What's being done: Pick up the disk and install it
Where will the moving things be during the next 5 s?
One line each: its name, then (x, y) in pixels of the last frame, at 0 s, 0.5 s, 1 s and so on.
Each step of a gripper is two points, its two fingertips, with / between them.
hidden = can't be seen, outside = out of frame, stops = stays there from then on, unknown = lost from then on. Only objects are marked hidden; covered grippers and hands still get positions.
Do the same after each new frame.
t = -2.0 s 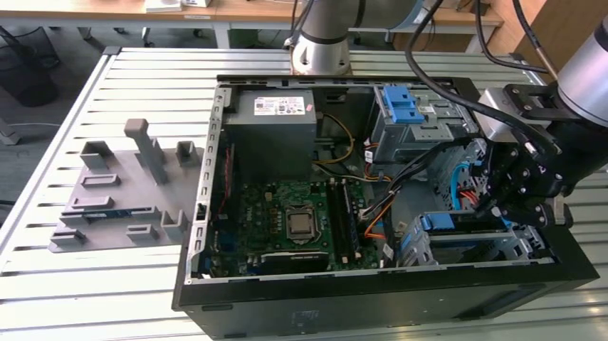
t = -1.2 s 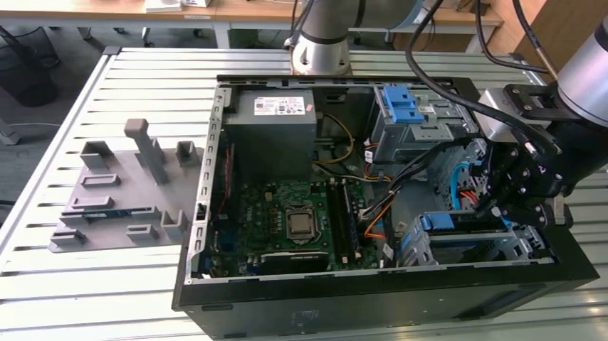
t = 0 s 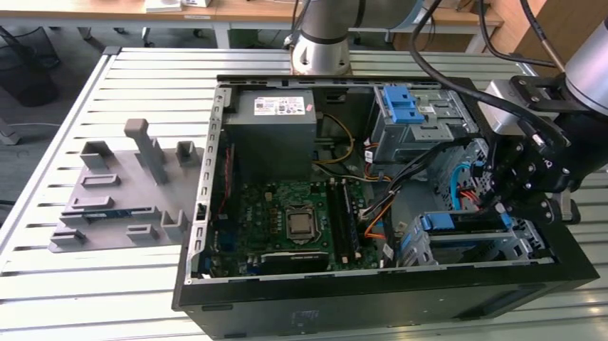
gripper: (488, 204)/(492, 214) (490, 208)/(490, 209) (490, 208)/(490, 209) (490, 208)/(490, 209) (490, 208)/(490, 209) (485, 208)/(486, 209) (481, 209)/(481, 209) (475, 209)/(475, 209) (475, 208)/(476, 208) (479, 202)/(479, 203) (481, 197)/(481, 198)

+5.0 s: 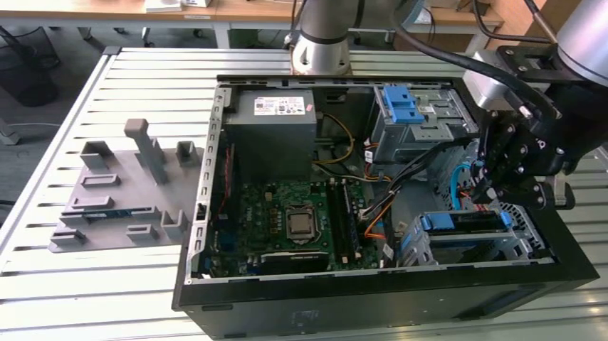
gripper: (481, 197)/(481, 198) (481, 196)/(481, 197) (483, 191)/(483, 192) (484, 186)/(484, 186) (483, 181)/(483, 181) (480, 175)/(481, 175) (478, 169)/(478, 169) (477, 164)/(477, 164) stops

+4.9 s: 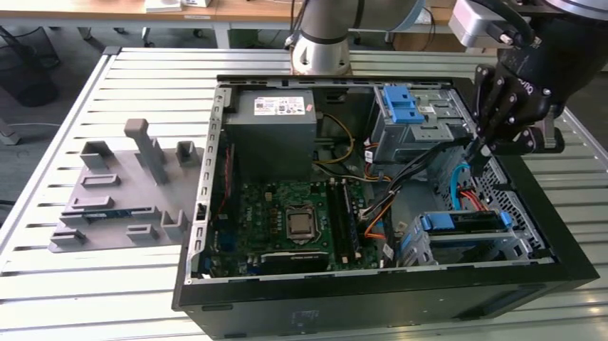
gripper: (476, 160)/(476, 160) (474, 163)/(474, 163) (471, 168)/(471, 168) (470, 170)/(470, 170) (470, 171)/(470, 171) (469, 169)/(472, 174) (469, 169)/(472, 174) (471, 163)/(476, 172) stops

